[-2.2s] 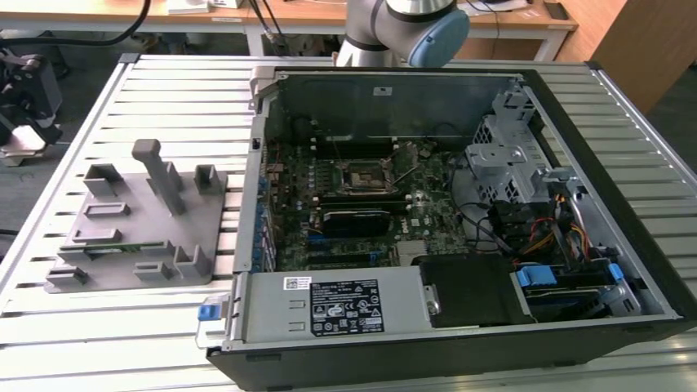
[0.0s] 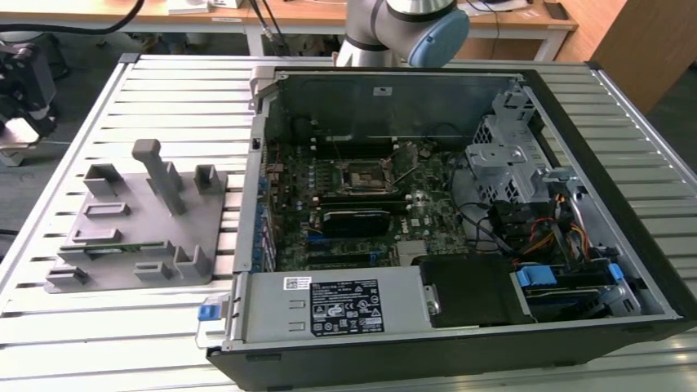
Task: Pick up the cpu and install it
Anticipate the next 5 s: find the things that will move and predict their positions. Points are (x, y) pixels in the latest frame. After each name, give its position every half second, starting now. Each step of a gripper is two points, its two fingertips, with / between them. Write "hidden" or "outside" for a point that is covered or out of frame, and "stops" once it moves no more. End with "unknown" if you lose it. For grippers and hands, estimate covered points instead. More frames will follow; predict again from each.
silver square CPU: (15, 133) (12, 129) (9, 125) (6, 121) (3, 118) (1, 113) (1, 110) (4, 110) (7, 110) stops
gripper: (50, 141)/(7, 142) (48, 139)/(5, 140) (45, 136)/(2, 137) (42, 132)/outside (39, 127)/outside (34, 122)/outside (34, 120)/outside (40, 120)/outside stops

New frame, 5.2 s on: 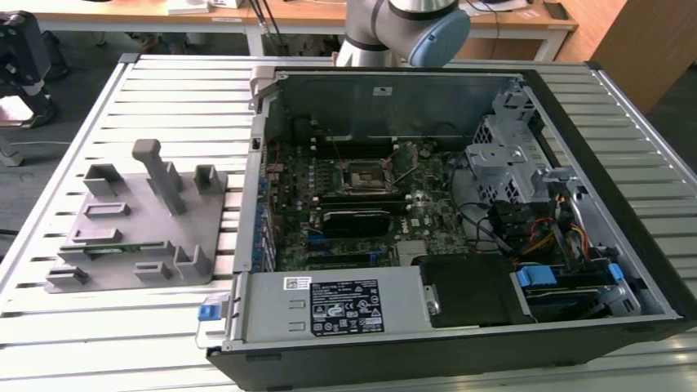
silver square CPU: (11, 110) (10, 108) (9, 107) (8, 106) (7, 105) (6, 104) (4, 102) (4, 101) stops
gripper: (46, 120)/(1, 121) (45, 119)/(0, 119) (44, 118)/outside (44, 117)/outside (43, 116)/outside (42, 114)/outside (40, 112)/outside (39, 110)/outside stops

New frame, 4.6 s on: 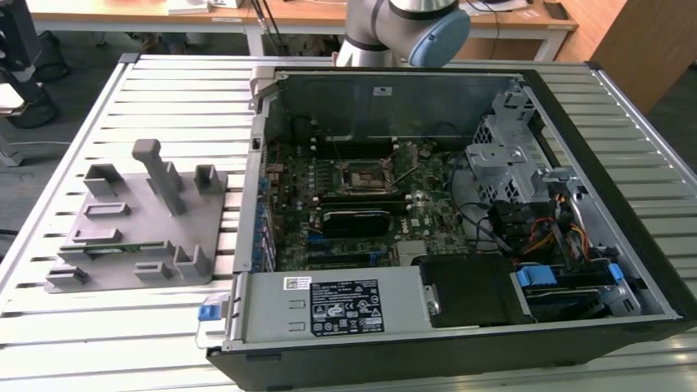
silver square CPU: (2, 98) (2, 97) (1, 95) (0, 93) (0, 92) (0, 90) (0, 89) stops
gripper: (38, 108)/outside (37, 107)/outside (36, 105)/outside (34, 103)/outside (33, 101)/outside (32, 100)/outside (31, 98)/outside (30, 97)/outside stops

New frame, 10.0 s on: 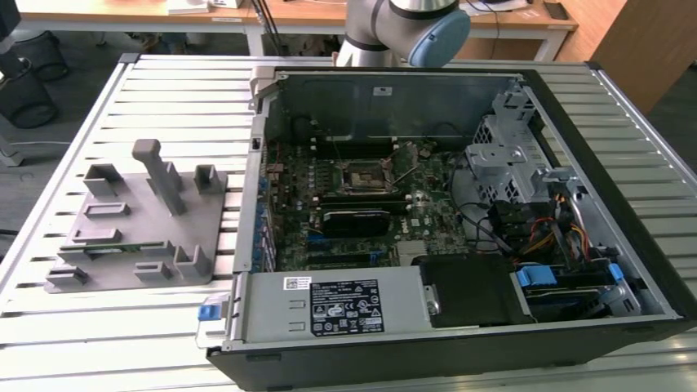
gripper: (20, 84)/outside (20, 83)/outside (18, 81)/outside (17, 80)/outside (16, 78)/outside (14, 75)/outside (12, 73)/outside (12, 72)/outside (11, 71)/outside (9, 69)/outside (7, 66)/outside

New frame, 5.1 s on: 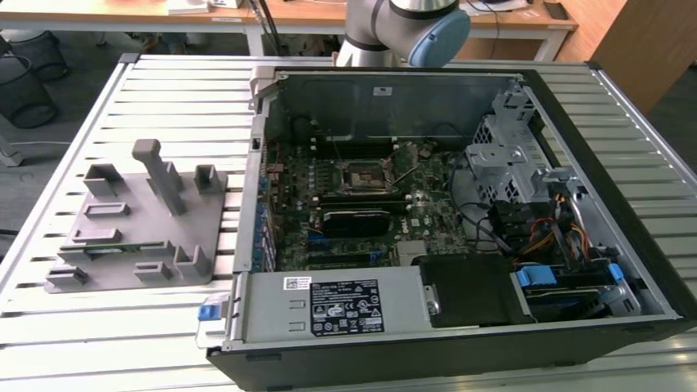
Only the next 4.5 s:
gripper: (7, 65)/outside (5, 64)/outside (4, 61)/outside (4, 64)/outside (15, 67)/outside (26, 67)/outside (31, 68)/outside (33, 68)/outside stops

